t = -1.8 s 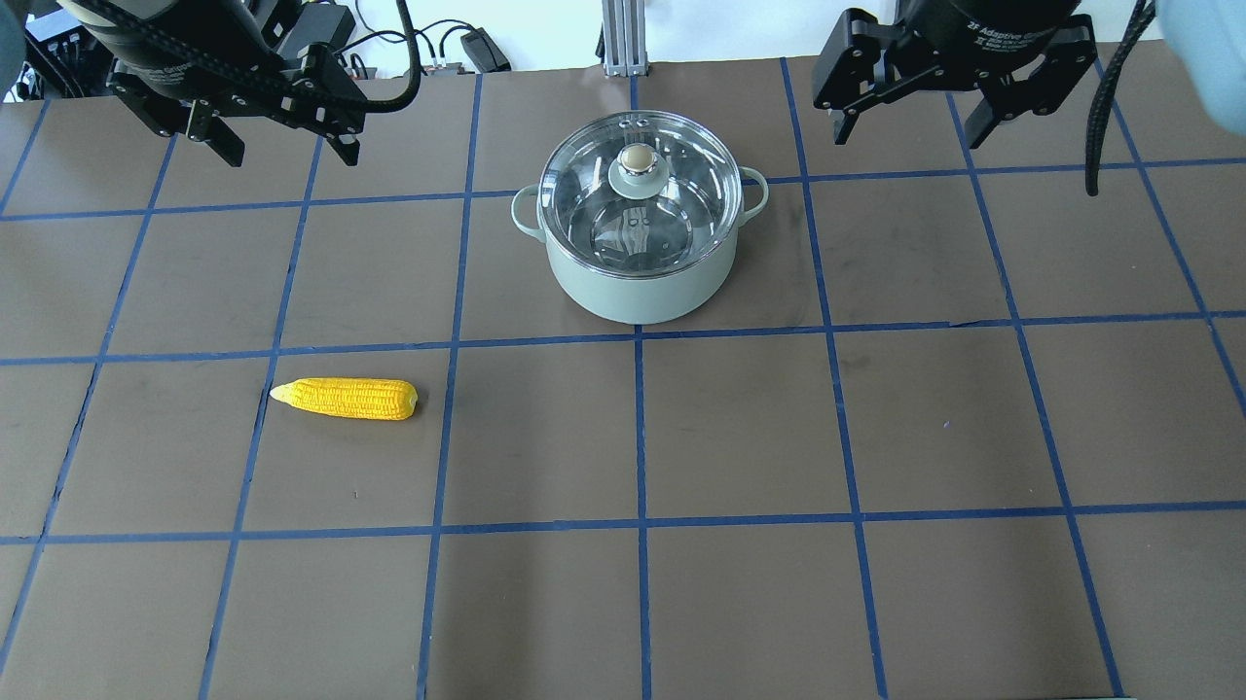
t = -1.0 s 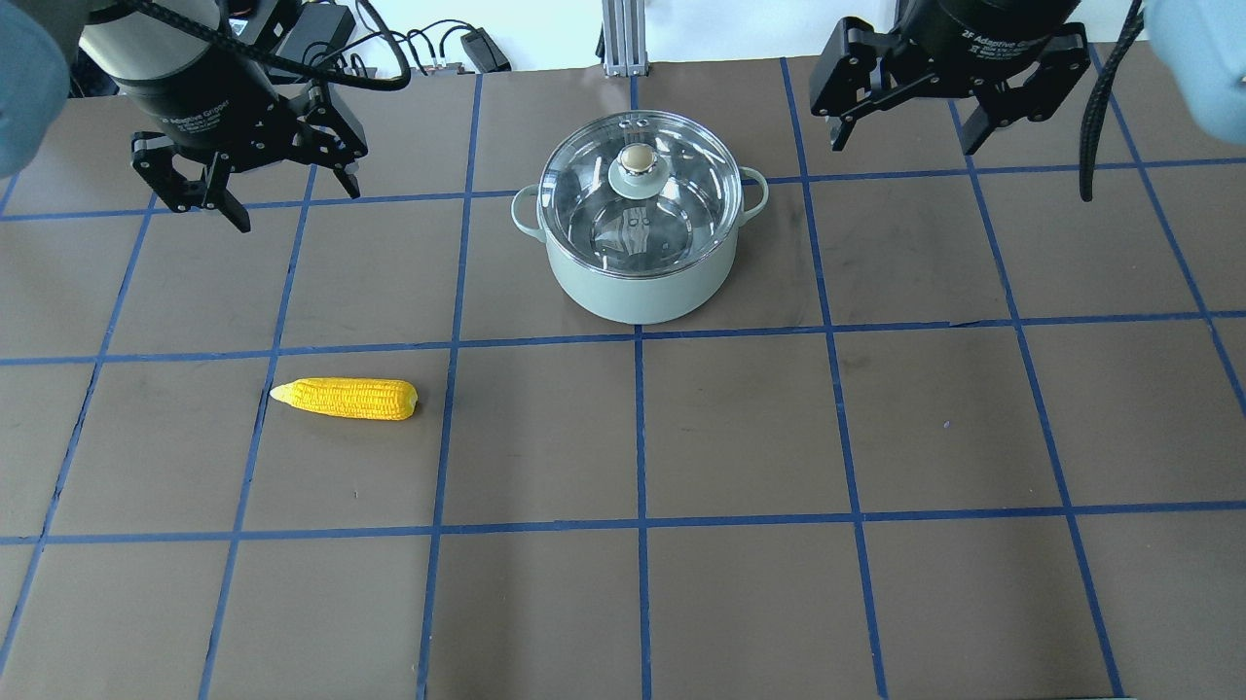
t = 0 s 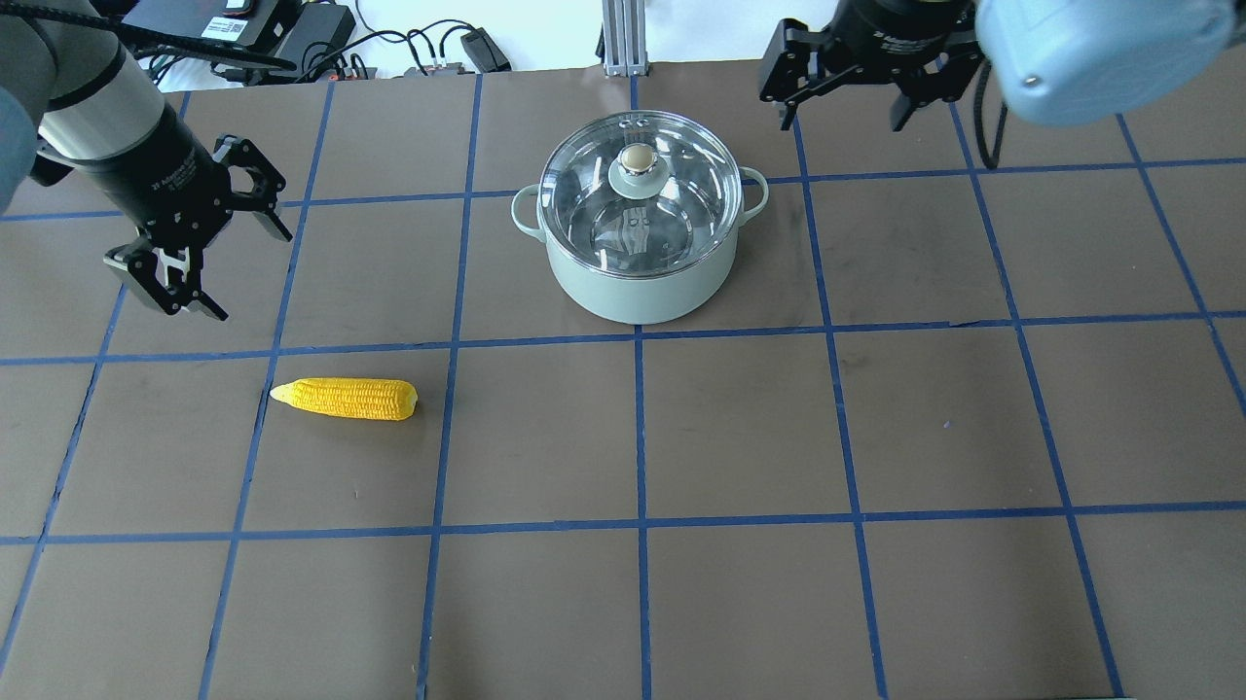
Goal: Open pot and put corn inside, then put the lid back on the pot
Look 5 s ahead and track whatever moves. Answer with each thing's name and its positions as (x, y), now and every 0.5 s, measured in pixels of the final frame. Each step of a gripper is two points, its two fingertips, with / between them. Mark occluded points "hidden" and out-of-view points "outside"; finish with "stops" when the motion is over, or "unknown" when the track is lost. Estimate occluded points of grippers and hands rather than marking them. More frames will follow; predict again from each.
yellow corn cob: (349, 399) (349, 399) (349, 399) (349, 399) (349, 399) (349, 399) (349, 399) (349, 399) (349, 392) (339, 380) (276, 326)
glass pot lid: (641, 191) (641, 191) (641, 191) (641, 191) (641, 191) (641, 191) (641, 191) (641, 191) (639, 185) (655, 168) (791, 179)
robot's left gripper: (238, 346)/(284, 274) (272, 362)/(295, 292) (302, 379)/(320, 313) (315, 394)/(334, 331) (328, 410)/(347, 348) (340, 410)/(358, 349) (346, 414)/(364, 355) (348, 417)/(365, 359) (354, 412)/(365, 370) (350, 397)/(357, 370) (292, 347)/(299, 318)
robot's right gripper: (738, 124)/(834, 126) (605, 161)/(684, 162) (608, 167)/(682, 164) (615, 163)/(685, 159) (616, 162)/(680, 158) (618, 162)/(675, 160) (623, 162)/(670, 162) (626, 163)/(666, 163) (625, 157)/(665, 157) (628, 127)/(673, 128) (738, 121)/(794, 122)

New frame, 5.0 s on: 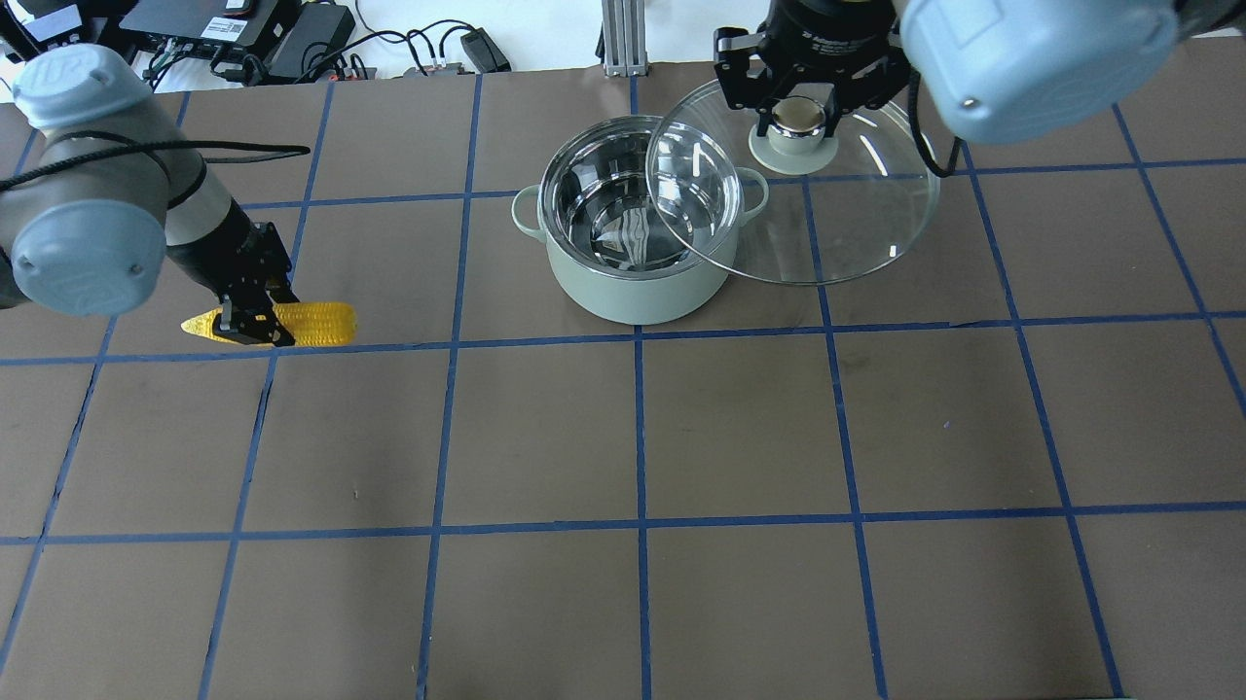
yellow corn cob: (274, 325) (305, 223) (426, 162) (542, 145) (590, 149) (615, 158) (621, 170) (626, 182) (638, 202) (648, 220) (648, 220)
glass pot lid: (794, 179) (847, 201) (863, 217) (864, 218) (868, 216) (872, 213) (877, 210) (881, 206) (883, 206) (876, 199) (836, 166)
robot's left gripper: (291, 345)/(298, 316) (310, 234)/(311, 211) (441, 174)/(438, 149) (550, 158)/(547, 133) (613, 158)/(609, 134) (632, 175)/(629, 152) (633, 185)/(630, 163) (636, 194)/(633, 172) (641, 205)/(632, 150) (630, 185)/(622, 116) (498, 146)/(500, 71)
robot's right gripper: (741, 121)/(797, 122) (825, 150)/(888, 150) (831, 167)/(895, 166) (832, 166)/(895, 165) (832, 164)/(896, 162) (844, 160)/(907, 159) (845, 159)/(909, 158) (850, 154)/(914, 152) (852, 155)/(916, 153) (853, 154)/(917, 152) (828, 123)/(888, 122)

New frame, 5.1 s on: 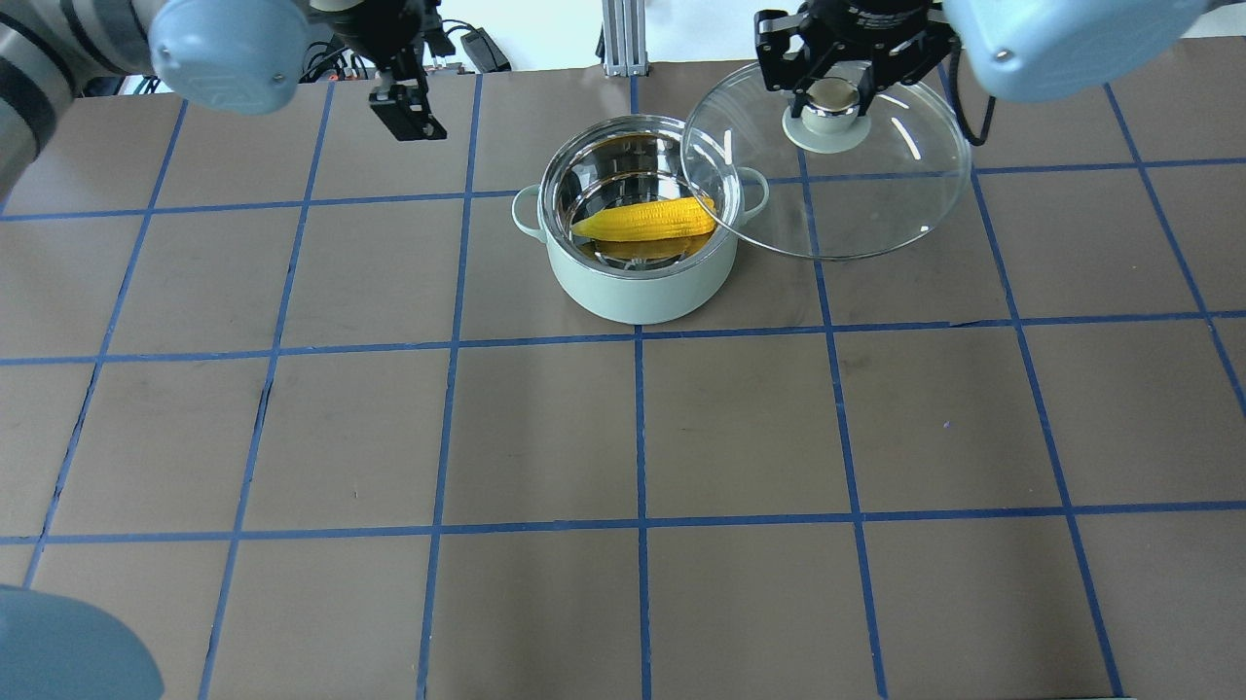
glass pot lid: (825, 157) (723, 165) (647, 178) (636, 189) stops
robot's left gripper: (453, 136)/(458, 59) (322, 186)/(357, 108) (233, 230)/(302, 164) (251, 223)/(335, 173) (265, 210)/(358, 176) (286, 210)/(381, 192) (285, 228)/(381, 218) (262, 232)/(362, 225) stops
robot's right gripper: (816, 113)/(875, 112) (697, 120)/(748, 118) (629, 131)/(676, 131) (616, 156)/(660, 156) (624, 154)/(666, 155) stops

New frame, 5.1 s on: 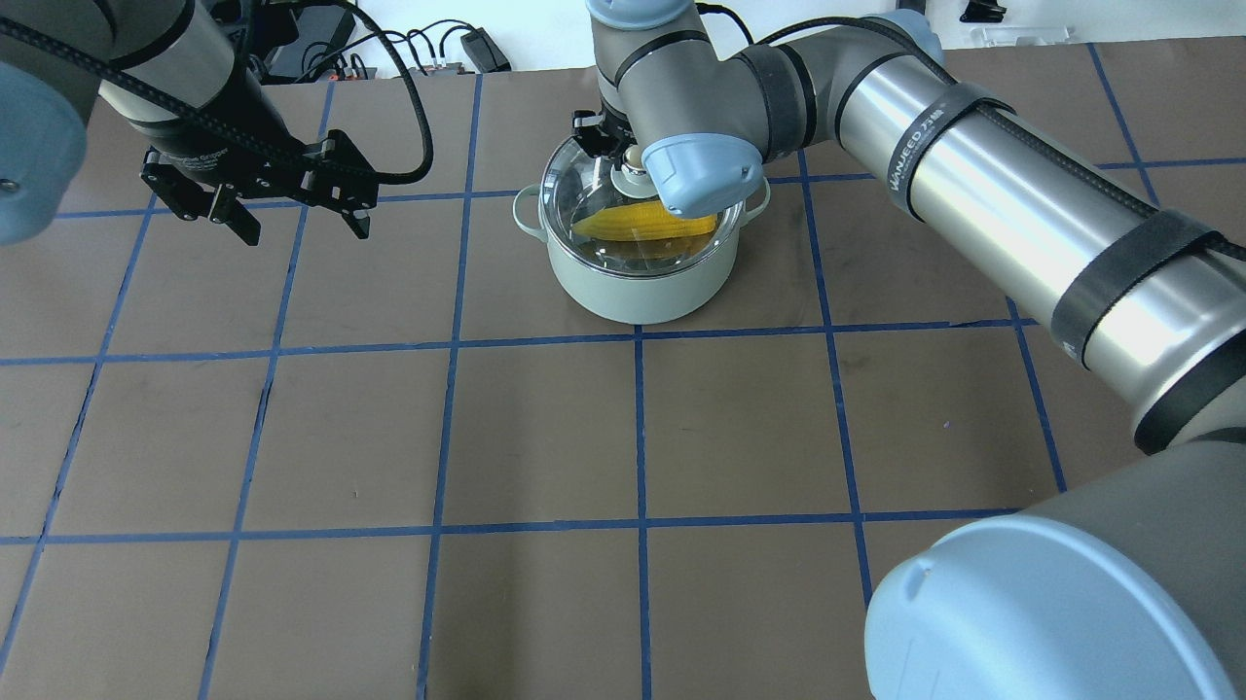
robot's right gripper: (626, 162)/(666, 162) (628, 162)/(669, 162) (630, 169)/(670, 169) (615, 166)/(685, 167) (622, 153)/(699, 154) (730, 150)/(825, 157) (834, 162)/(952, 171) (837, 168)/(958, 170) (800, 167)/(917, 160) stops

